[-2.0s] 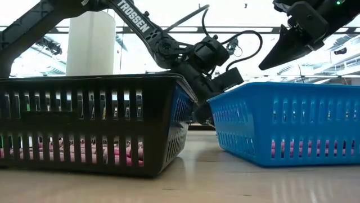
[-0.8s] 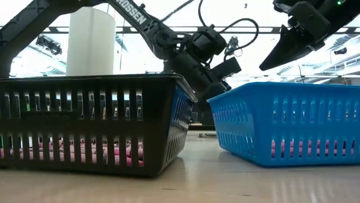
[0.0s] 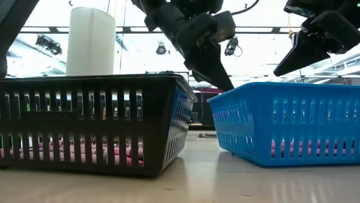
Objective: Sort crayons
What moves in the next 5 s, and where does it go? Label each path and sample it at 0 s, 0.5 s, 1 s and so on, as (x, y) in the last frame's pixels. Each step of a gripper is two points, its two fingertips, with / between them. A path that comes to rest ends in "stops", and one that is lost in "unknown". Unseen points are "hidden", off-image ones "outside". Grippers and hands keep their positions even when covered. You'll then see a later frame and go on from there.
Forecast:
pink crayon: (218, 91) (254, 69) (270, 89) (259, 110) (239, 114) stops
robot's left gripper: (232, 91)/(232, 91) (264, 60)/(265, 59) (288, 86)/(289, 86) (282, 87)/(292, 83) (229, 98)/(230, 99) (214, 108)/(212, 111) (217, 121)/(217, 122) (213, 133)/(212, 135) (212, 139)/(211, 141) (203, 137)/(203, 137) (178, 96)/(178, 96)
robot's right gripper: (276, 75)/(275, 74) (268, 67)/(270, 67) (270, 65)/(271, 65) (267, 62)/(269, 62) (268, 44)/(268, 46) (275, 29)/(275, 32) (261, 46)/(262, 46) (264, 45)/(265, 44) (266, 54)/(267, 54) stops

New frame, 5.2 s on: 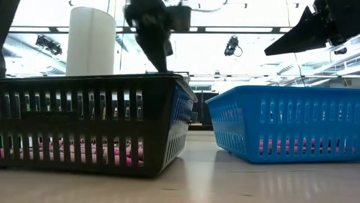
gray crayon: hidden (116, 55) (61, 42) (11, 27) hidden hidden hidden hidden hidden hidden hidden
robot's left gripper: (167, 78)/(167, 78) (113, 55)/(113, 55) (54, 41)/(53, 41) outside outside outside outside (47, 91)/(27, 92) (107, 93)/(98, 96) (154, 81)/(148, 85) (151, 89)/(144, 94)
robot's right gripper: (265, 53)/(266, 53) (265, 53)/(266, 53) (264, 51)/(266, 51) (265, 50)/(266, 51) (264, 50)/(265, 51) (264, 50)/(265, 50) (264, 50)/(265, 50) (265, 53)/(266, 53) (268, 61)/(268, 62) (273, 104)/(272, 103) (277, 117)/(276, 116)

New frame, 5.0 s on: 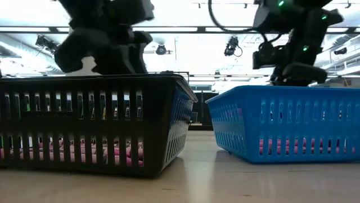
robot's left gripper: (151, 89)/(144, 94) (140, 63)/(135, 64) (142, 61)/(138, 62) (143, 60)/(139, 61) (143, 61)/(139, 62) (143, 61)/(139, 62) (127, 68)/(119, 67) (125, 66)/(118, 63) (130, 70)/(125, 66) (132, 71)/(126, 69) (134, 69)/(128, 67)
robot's right gripper: (277, 117)/(276, 116) (277, 122)/(274, 120) (290, 125)/(282, 122) (294, 133)/(285, 129) (285, 132)/(277, 128) (281, 131)/(272, 128) (280, 136)/(274, 135) (274, 133)/(272, 132) (266, 103)/(264, 103) (298, 79)/(295, 80) outside

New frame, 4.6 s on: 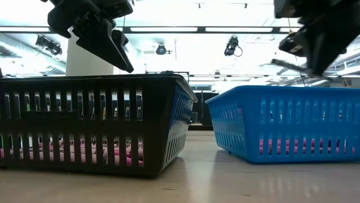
robot's left gripper: (132, 71)/(126, 69) (138, 65)/(132, 63) (150, 52)/(143, 50) stops
robot's right gripper: (312, 76)/(309, 77) outside outside outside outside (344, 84)/(333, 87) (311, 115)/(304, 114) (293, 128)/(286, 126) (284, 129)/(277, 127) (282, 132)/(275, 129) (289, 139)/(281, 136)

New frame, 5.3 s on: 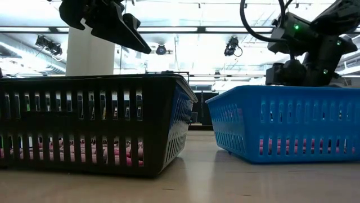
robot's left gripper: (150, 51)/(144, 49) (150, 51)/(144, 49) (150, 51)/(144, 49) (153, 47)/(147, 44) (161, 34)/(158, 28) outside outside outside outside (200, 30)/(200, 29) (198, 45)/(198, 45)
robot's right gripper: (293, 141)/(284, 138) (298, 143)/(293, 142) (298, 140)/(296, 139) (307, 95)/(304, 97) outside outside outside (356, 87)/(348, 94) (300, 98)/(296, 101) (279, 113)/(277, 112) (264, 122)/(265, 120)

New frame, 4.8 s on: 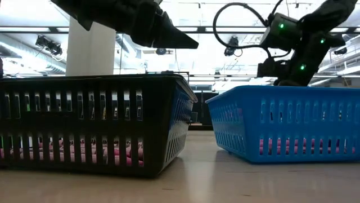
robot's right gripper: (270, 121)/(270, 119) (257, 120)/(258, 119) (260, 134)/(261, 132) (265, 137)/(265, 137) (275, 127)/(275, 127) (283, 113)/(283, 114) (321, 93)/(320, 97) outside outside outside outside/(357, 99)

